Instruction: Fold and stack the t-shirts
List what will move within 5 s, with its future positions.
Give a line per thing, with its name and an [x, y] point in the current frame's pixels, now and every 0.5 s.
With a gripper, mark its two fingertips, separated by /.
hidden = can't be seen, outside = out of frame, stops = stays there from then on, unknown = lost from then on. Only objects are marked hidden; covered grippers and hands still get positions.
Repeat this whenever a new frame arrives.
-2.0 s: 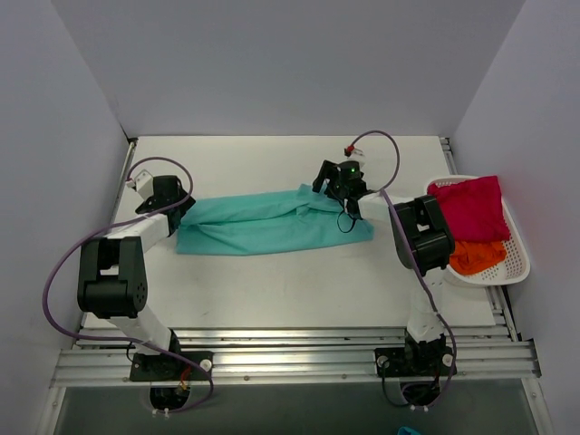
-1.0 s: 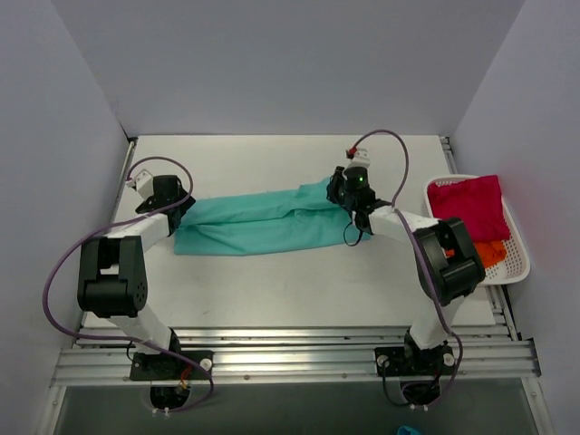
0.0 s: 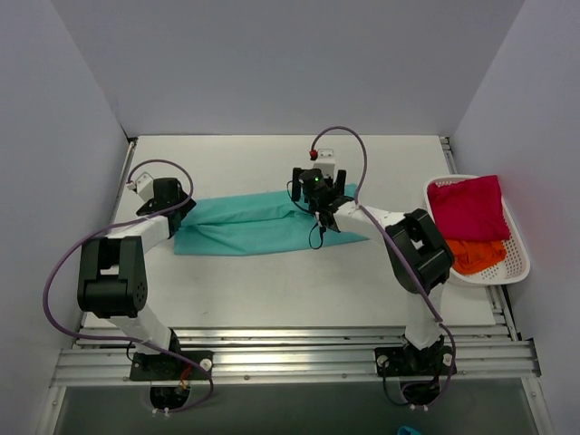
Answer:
right gripper: [295, 198]/[339, 192] [300, 201]/[335, 194] [313, 198]/[321, 197] [314, 202]/[323, 201] [305, 216]/[316, 215] [296, 197]/[327, 203] [290, 185]/[332, 194] [297, 204]/[308, 204] [287, 222]/[296, 220] [258, 238]/[302, 237] [310, 201]/[359, 215]

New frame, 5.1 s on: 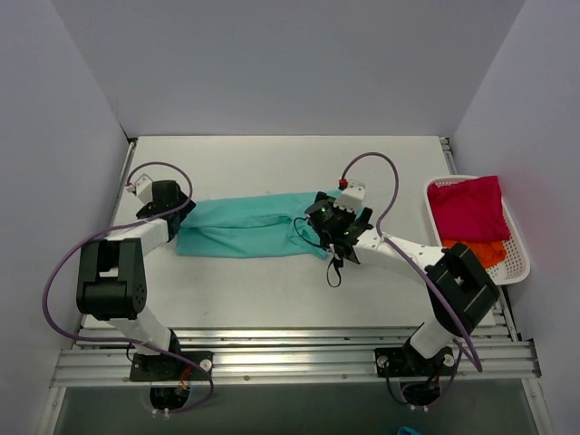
teal t-shirt: [270, 225] [269, 222] [267, 216] [279, 193] [279, 193] [278, 192] [280, 192] [298, 204] [308, 211] stops
left gripper: [196, 205]/[137, 216] [196, 205]/[137, 216] [196, 205]/[137, 216] [196, 205]/[137, 216] [196, 205]/[137, 216] [195, 205]/[136, 216] [191, 207]/[132, 218] [205, 207]/[146, 213] [239, 225]/[178, 219] [258, 258]/[199, 244] [263, 265]/[207, 249]
right gripper: [319, 195]/[368, 211] [328, 195]/[362, 207] [329, 193]/[339, 195] [337, 142]/[381, 147] [271, 203]/[303, 209] [238, 247]/[259, 251] [250, 244]/[256, 250] [300, 255]/[319, 264] [317, 261]/[357, 269] [304, 275]/[341, 278] [303, 274]/[325, 278]

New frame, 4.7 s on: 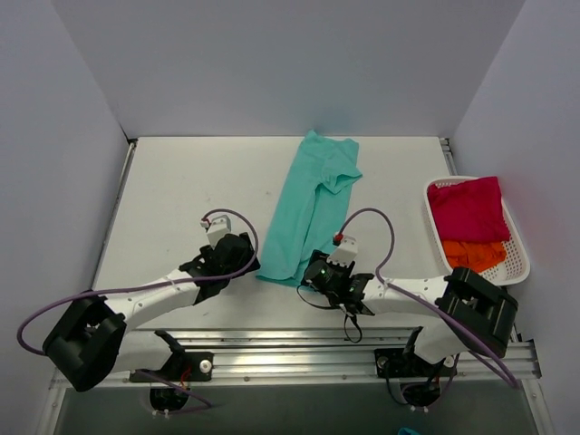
teal t-shirt: [308, 211] [308, 211] [308, 211] [312, 211] [313, 222] [316, 223] [319, 221] [320, 221] [320, 221] [320, 221] [317, 217]
left gripper: [259, 266]/[202, 251] [266, 265]/[211, 248] [273, 262]/[255, 266] [271, 267]/[266, 273] [268, 281]/[264, 287] [272, 285]/[268, 290] [277, 285]/[274, 291] [280, 285]/[276, 290] [281, 285]/[277, 290] [281, 285]/[276, 291] [277, 273]/[272, 278]
right gripper: [304, 276]/[339, 280] [303, 273]/[316, 276] [303, 273]/[311, 276] [310, 274]/[316, 276] [328, 288]/[335, 290] [331, 293]/[341, 296] [328, 296]/[344, 299] [329, 300]/[352, 304] [334, 299]/[352, 303] [341, 297]/[346, 299] [340, 288]/[345, 289]

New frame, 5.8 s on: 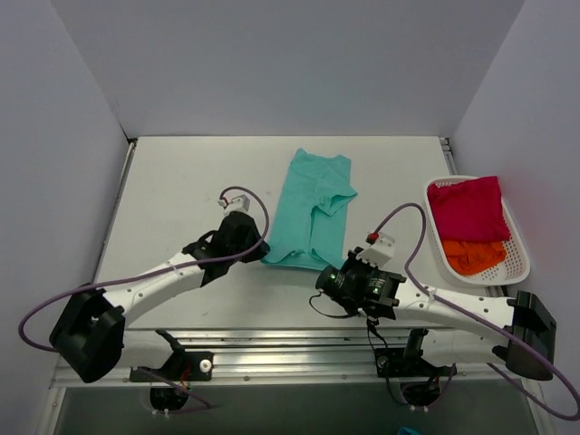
teal t-shirt: [311, 210] [311, 207] [309, 206] [309, 206] [309, 206] [309, 206] [309, 206] [307, 209] [305, 214] [305, 221] [295, 228]
left gripper: [269, 248]/[265, 255] [280, 214]/[266, 224] [280, 179]/[255, 193] [258, 186]/[231, 202] [269, 229]/[241, 242] [277, 223]/[249, 238] [281, 223]/[253, 240] [284, 232]/[255, 249] [283, 246]/[263, 258] [281, 262]/[275, 266] [268, 264]/[263, 270]
right gripper: [337, 269]/[343, 271] [331, 227]/[341, 230] [327, 189]/[350, 194] [332, 210]/[380, 219] [327, 258]/[370, 267] [315, 257]/[354, 264] [314, 255]/[342, 260] [322, 259]/[332, 263] [326, 265]/[332, 267] [330, 271]/[335, 274] [325, 264]/[330, 268]

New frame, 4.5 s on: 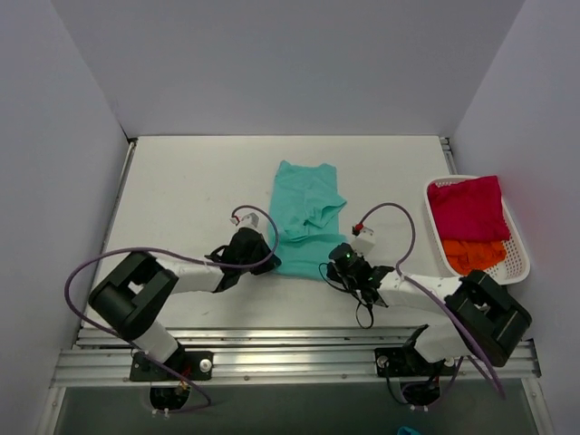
teal t-shirt: [305, 221] [295, 228] [288, 214] [284, 204] [285, 193] [290, 187] [290, 187] [290, 186] [291, 186] [294, 183] [299, 181]
left gripper: [281, 262]/[275, 266] [268, 264]/[263, 270] [263, 234]/[258, 242] [257, 210]/[252, 216] [251, 172]/[236, 182] [237, 143]/[215, 159] [217, 156]/[204, 170] [231, 175]/[216, 186] [257, 189]/[243, 197] [264, 182]/[252, 190] [267, 179]/[257, 187]
right gripper: [330, 271]/[335, 274] [325, 264]/[330, 268] [317, 241]/[323, 244] [311, 215]/[316, 219] [316, 181]/[339, 186] [308, 161]/[345, 170] [262, 190]/[288, 201] [256, 207]/[281, 220] [272, 183]/[295, 198] [318, 164]/[337, 181] [321, 159]/[338, 177]

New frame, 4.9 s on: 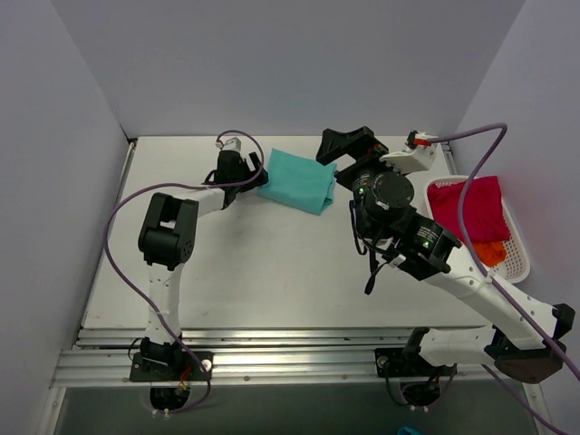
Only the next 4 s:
teal t-shirt: [298, 181] [300, 180] [300, 180] [300, 180] [301, 180] [293, 175] [237, 162] [185, 159] [167, 162]
left gripper: [268, 179]/[256, 187] [265, 180]/[260, 186] [241, 160]/[236, 166] [264, 161]/[239, 172] [290, 168]/[263, 177] [272, 165]/[263, 168] [213, 151]/[209, 155] [163, 147]/[159, 152] [136, 136]/[83, 134]
right gripper: [320, 160]/[338, 178] [322, 156]/[340, 174] [324, 156]/[341, 173] [326, 158]/[344, 175] [329, 156]/[345, 173] [334, 156]/[351, 172] [339, 155]/[355, 172] [325, 145]/[342, 160] [309, 142]/[327, 156]

